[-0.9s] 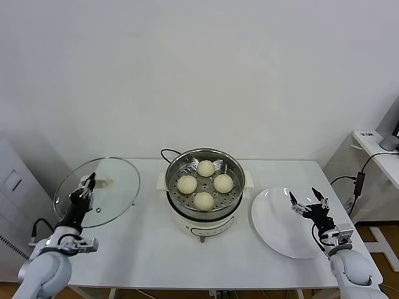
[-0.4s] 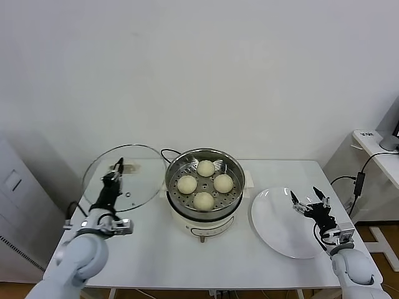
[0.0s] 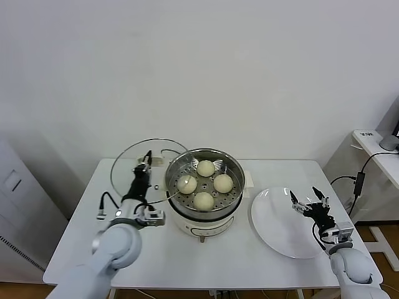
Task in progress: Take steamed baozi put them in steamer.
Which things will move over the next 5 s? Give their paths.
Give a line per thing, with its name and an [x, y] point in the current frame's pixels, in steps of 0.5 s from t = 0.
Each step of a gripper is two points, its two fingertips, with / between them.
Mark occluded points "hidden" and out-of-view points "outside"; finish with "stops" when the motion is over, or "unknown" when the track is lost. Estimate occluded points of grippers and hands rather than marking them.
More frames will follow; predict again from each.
glass lid with white handle: [151, 171] [178, 171] [194, 173] [203, 176] [205, 178] stops
robot's left gripper: [147, 152]/[147, 153] [173, 152]/[174, 153] [191, 154]/[191, 155] [203, 157]/[203, 159] [205, 160]/[205, 161] [204, 160]/[204, 162] [203, 163]/[203, 165] [197, 158]/[201, 170] [184, 147]/[203, 168] [118, 148]/[143, 153] [94, 179]/[120, 179]

